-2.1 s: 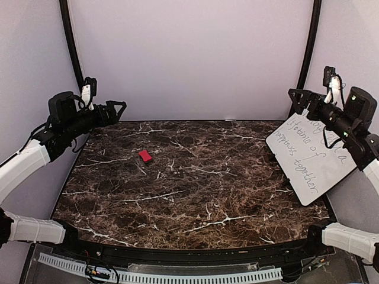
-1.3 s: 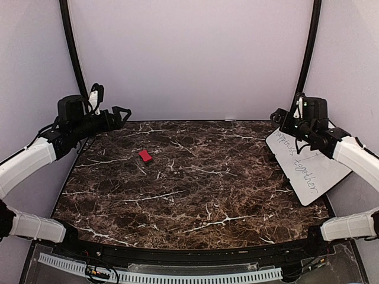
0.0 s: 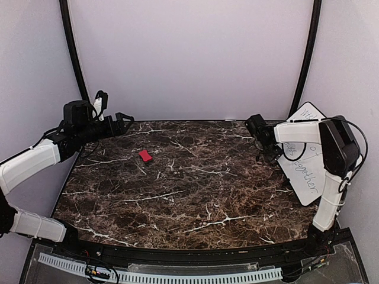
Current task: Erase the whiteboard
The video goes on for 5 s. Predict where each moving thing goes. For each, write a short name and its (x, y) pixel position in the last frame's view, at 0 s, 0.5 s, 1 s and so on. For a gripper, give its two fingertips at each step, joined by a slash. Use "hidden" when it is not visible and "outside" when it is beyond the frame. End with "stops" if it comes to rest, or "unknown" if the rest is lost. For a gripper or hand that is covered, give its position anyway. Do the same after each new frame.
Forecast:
robot's right gripper: (264, 143)/(277, 155) (265, 150)/(275, 161) (268, 154)/(277, 164) (267, 151)/(276, 161) (269, 153)/(275, 159) (272, 155)/(274, 158) (261, 155)/(264, 157) (256, 153)/(263, 158) (269, 151)/(274, 157) (271, 153)/(275, 157) (272, 154)/(275, 157)

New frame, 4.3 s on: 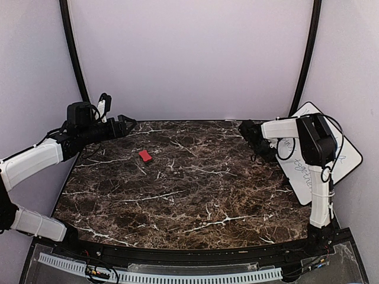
whiteboard with handwriting: (310, 151) (310, 151) (310, 151) (303, 145) (276, 135) (243, 130) (227, 126) (225, 126) stops
robot's left gripper: (121, 126)/(136, 123) (121, 126)/(136, 123) (121, 127)/(136, 123) (121, 127)/(136, 122) (118, 126)/(134, 122) (114, 126)/(132, 120) stops
robot's right gripper: (271, 151)/(275, 155) (272, 153)/(275, 157) (273, 155)/(274, 156) (263, 157)/(264, 158) (238, 155)/(240, 156) (210, 157)/(212, 158) (197, 156)/(199, 157) (191, 161)/(201, 163) (213, 165)/(224, 168) (226, 167)/(235, 170) (228, 165)/(231, 166)

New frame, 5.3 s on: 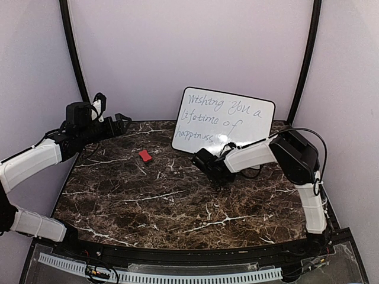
whiteboard with handwriting: (224, 127) (225, 132) stops
robot's left gripper: (114, 126)/(131, 121) (115, 126)/(132, 121) (115, 127)/(132, 121) (117, 146)/(134, 137) (130, 152)/(150, 145) (134, 156)/(154, 151) (133, 159)/(152, 155) (134, 158)/(153, 155) (131, 161)/(147, 159) (127, 152)/(144, 151) (135, 134)/(152, 140)
robot's right gripper: (228, 165)/(231, 166) (226, 173)/(229, 174) (220, 176)/(227, 178) (206, 175)/(224, 177) (195, 161)/(216, 158) (201, 150)/(222, 148) (199, 151)/(221, 149) (199, 151)/(220, 149) (197, 154)/(218, 152) stops

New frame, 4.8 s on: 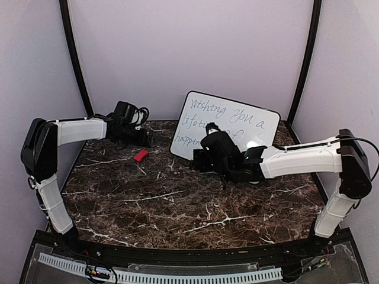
red eraser: (141, 156) (141, 156) (141, 156) (141, 156) (141, 156) (141, 156) (141, 155) (142, 154) (142, 151) (150, 136) (152, 131)
robot's left gripper: (136, 139)/(155, 141) (132, 136)/(148, 143) (134, 148)/(148, 154) (134, 154)/(145, 159) (134, 153)/(144, 156) (136, 154)/(145, 157) (137, 153)/(145, 156) (138, 154)/(144, 156) (139, 151)/(145, 153) (147, 138)/(154, 139) (147, 128)/(154, 128)
robot's right gripper: (195, 153)/(217, 151) (195, 153)/(216, 150) (195, 153)/(218, 149) (194, 154)/(218, 150) (193, 155)/(217, 151) (193, 156)/(217, 151) (193, 157)/(217, 152) (193, 158)/(217, 153) (194, 158)/(217, 153) (209, 139)/(234, 138) (228, 144)/(251, 146)

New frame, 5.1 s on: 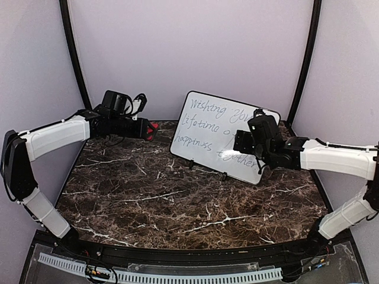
whiteboard with handwriting: (224, 135) (224, 135) (224, 135) (224, 135) (224, 135) (222, 135) (211, 142) stops
red eraser: (152, 131) (149, 131) (147, 130) (147, 129) (147, 129) (146, 129) (146, 128) (145, 128) (145, 127) stops
robot's left gripper: (148, 130)/(155, 130) (145, 128)/(152, 128) (144, 128)/(151, 128) (144, 128)/(151, 128) (143, 128)/(151, 128) (143, 128)/(150, 128) (142, 127)/(149, 127) (141, 127)/(149, 127) (139, 124)/(147, 124) stops
robot's right gripper: (236, 136)/(257, 139) (216, 164)/(236, 167) (218, 168)/(233, 173) (220, 170)/(231, 174) (224, 172)/(228, 173) (225, 173)/(227, 174) (216, 181)/(218, 182) (208, 181)/(220, 182) (197, 155)/(220, 153) (237, 104)/(258, 100) (261, 109)/(276, 109)

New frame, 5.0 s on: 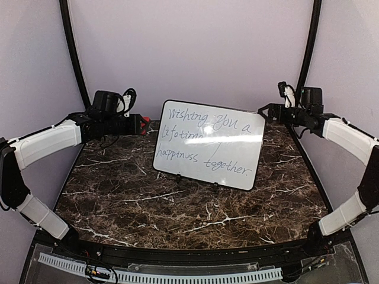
red eraser: (144, 125) (144, 125) (145, 125) (145, 125) (146, 125) (146, 125) (151, 123) (161, 115) (169, 107) (168, 106) (171, 111)
robot's left gripper: (140, 124)/(148, 124) (141, 124)/(148, 124) (141, 124)/(148, 124) (141, 124)/(149, 124) (141, 125)/(149, 125) (142, 125)/(149, 125) (149, 122)/(155, 123) (160, 108)/(166, 111) (166, 108)/(171, 111) (166, 104)/(171, 107) (169, 108)/(173, 111)
robot's right gripper: (260, 111)/(275, 111) (252, 116)/(259, 116) (251, 116)/(253, 116) (252, 118)/(253, 118) (246, 120)/(247, 120) (252, 126)/(252, 126) (252, 131)/(253, 130) stops

